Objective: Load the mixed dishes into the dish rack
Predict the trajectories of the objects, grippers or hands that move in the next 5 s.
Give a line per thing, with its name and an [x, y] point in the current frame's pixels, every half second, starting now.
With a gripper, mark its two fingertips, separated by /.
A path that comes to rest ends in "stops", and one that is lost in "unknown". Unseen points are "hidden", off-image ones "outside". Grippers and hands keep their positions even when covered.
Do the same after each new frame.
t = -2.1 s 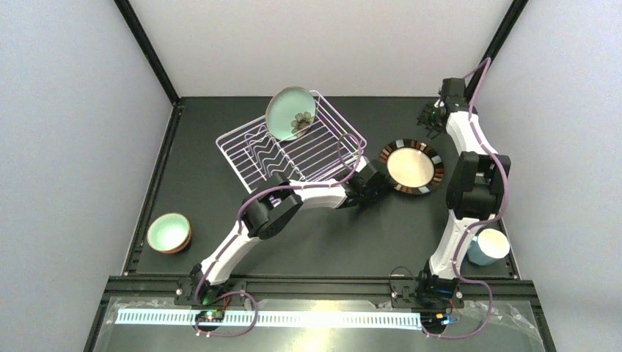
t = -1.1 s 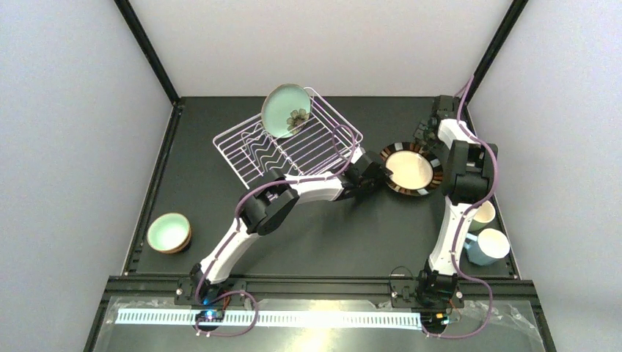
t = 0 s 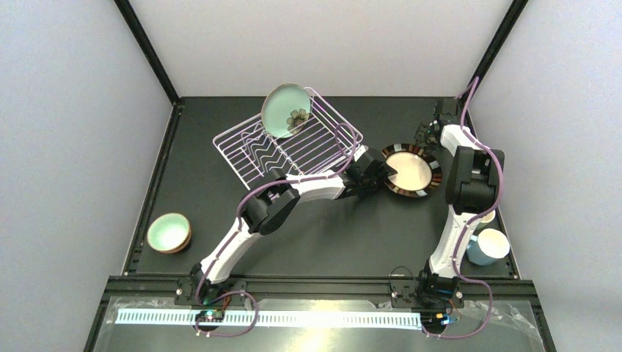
dark striped-rim plate: [409, 170] [409, 170] [410, 174] [413, 180] [417, 182] [419, 184] [418, 185] [415, 187] [407, 183] [400, 179] [390, 167]
left gripper: [398, 172]/[389, 183] [398, 172]/[389, 183] [398, 173]/[389, 183] [398, 175]/[390, 184] [400, 178]/[392, 186] [399, 181]/[393, 187] [397, 182]/[393, 186] [394, 182]/[391, 185] [387, 179]/[384, 181] [380, 175]/[377, 178] [370, 163]/[367, 166]
right gripper: [415, 137]/[426, 147] [415, 138]/[426, 148] [414, 143]/[424, 152] [412, 147]/[423, 157] [411, 148]/[422, 158] [410, 149]/[422, 159] [410, 149]/[422, 159] [409, 150]/[421, 160] [411, 147]/[422, 157] [412, 144]/[424, 155] [413, 140]/[424, 150]

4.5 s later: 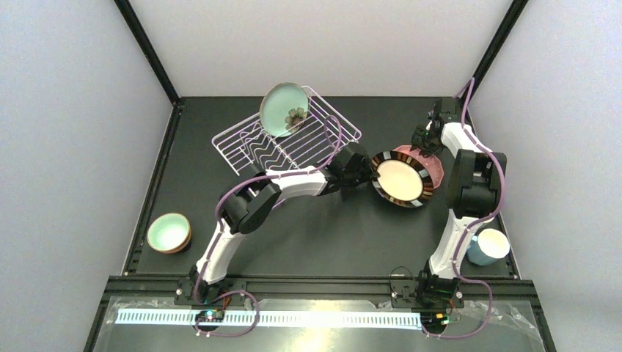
dark striped-rim plate: [400, 179] [390, 167] [380, 156] [366, 142] [335, 118] [307, 99] [295, 96] [285, 94] [287, 98] [289, 103] [290, 107]
left gripper: [380, 175]/[377, 178] [370, 163]/[367, 166] [360, 151]/[357, 154] [347, 138]/[344, 140] [323, 116]/[320, 117] [302, 98]/[299, 99] [291, 96]/[287, 96] [282, 95]/[279, 94] [285, 97]/[282, 96] [288, 101]/[284, 99] [289, 105]/[285, 103]
right gripper: [412, 144]/[424, 155] [413, 140]/[424, 150] [413, 136]/[424, 146] [414, 133]/[424, 142] [412, 130]/[423, 139] [411, 126]/[422, 135] [411, 120]/[421, 128] [411, 115]/[421, 122] stops

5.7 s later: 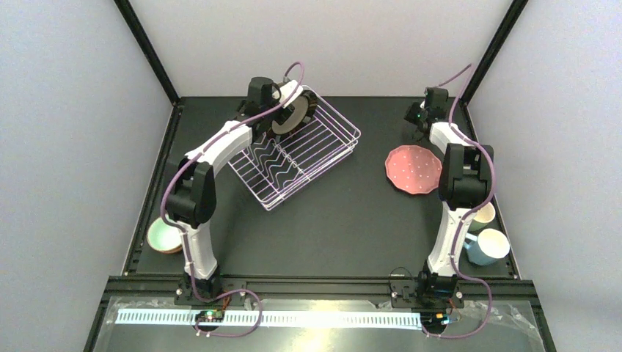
left gripper: [292, 112]/[288, 109] [289, 109]/[283, 105] [284, 103]/[274, 99] [282, 97]/[270, 93] [277, 86]/[265, 83] [366, 139]/[361, 149] [384, 165]/[381, 173] [387, 170]/[383, 177] [391, 173]/[385, 179] stops
right gripper: [405, 118]/[415, 126] [404, 122]/[414, 131] [405, 121]/[414, 130] [407, 118]/[416, 127] [410, 115]/[420, 123] [426, 125]/[435, 135] [424, 134]/[433, 144] [427, 137]/[435, 147] [430, 139]/[437, 151] stops

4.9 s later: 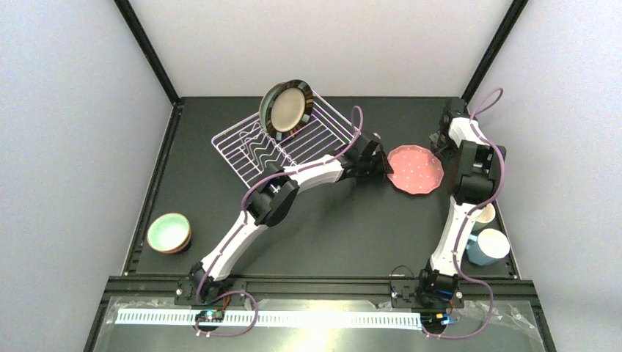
pink polka-dot plate: [414, 169] [414, 170] [413, 171] [414, 174] [415, 179] [417, 186] [419, 190] [413, 187] [392, 175] [358, 132] [316, 107]
left gripper: [394, 171]/[387, 178] [394, 172]/[388, 178] [395, 172]/[388, 179] [396, 173]/[390, 180] [398, 176]/[393, 182] [402, 182]/[397, 185] [402, 186]/[398, 189] [397, 183]/[393, 185] [380, 169]/[376, 173] [350, 131]/[347, 134] [314, 110]/[310, 110]
right gripper: [430, 141]/[436, 154] [430, 143]/[437, 156] [431, 145]/[438, 157] [431, 146]/[438, 159] [429, 147]/[436, 161] [426, 149]/[434, 163] [425, 150]/[433, 163] [425, 143]/[433, 155] [425, 128]/[433, 137] [423, 124]/[432, 133] [422, 115]/[430, 124]

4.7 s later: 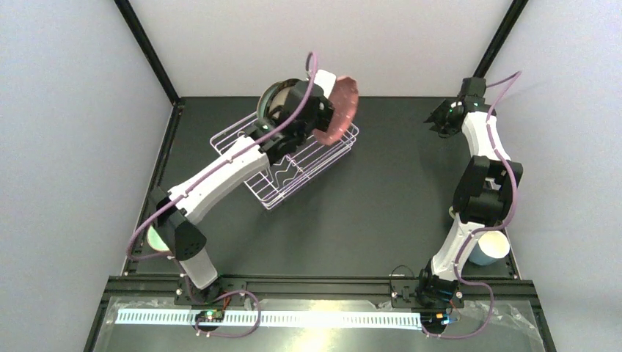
pink polka-dot plate: [335, 111] [303, 104] [294, 110] [298, 117] stops
left gripper: [330, 115]/[328, 117] [303, 107]/[299, 106] [298, 112]/[294, 110] [303, 120]/[300, 117] [304, 122]/[300, 119] [303, 121]/[300, 118] [302, 121]/[299, 118] [302, 122]/[298, 119] [301, 122]/[297, 119] [301, 121]/[295, 117] [300, 116]/[291, 111]
right gripper: [424, 122]/[432, 130] [420, 111]/[429, 119] [418, 108]/[427, 115] [418, 107]/[427, 115] [418, 107]/[427, 115] [417, 108]/[426, 116] [414, 110]/[423, 117] [413, 110]/[422, 118] [413, 110]/[422, 118] [409, 111]/[418, 119] [408, 110]/[417, 118]

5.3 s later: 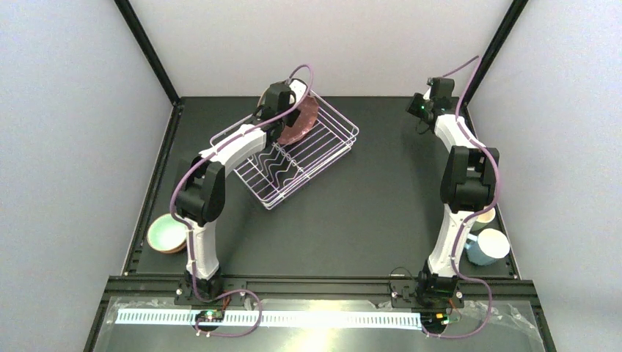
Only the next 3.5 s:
left gripper: [299, 114]/[289, 108] [296, 110]/[285, 104] [285, 101]/[273, 98] [306, 128]/[296, 133] [334, 158]/[326, 173] [337, 161]/[327, 176] [338, 165]/[328, 180] [340, 169]/[328, 182]
right gripper: [407, 110]/[416, 118] [405, 109]/[414, 117] [398, 105]/[407, 112] [413, 123]/[422, 131] [433, 162]/[442, 172] [445, 177]/[454, 188] [454, 183]/[464, 197] [457, 184]/[469, 201]

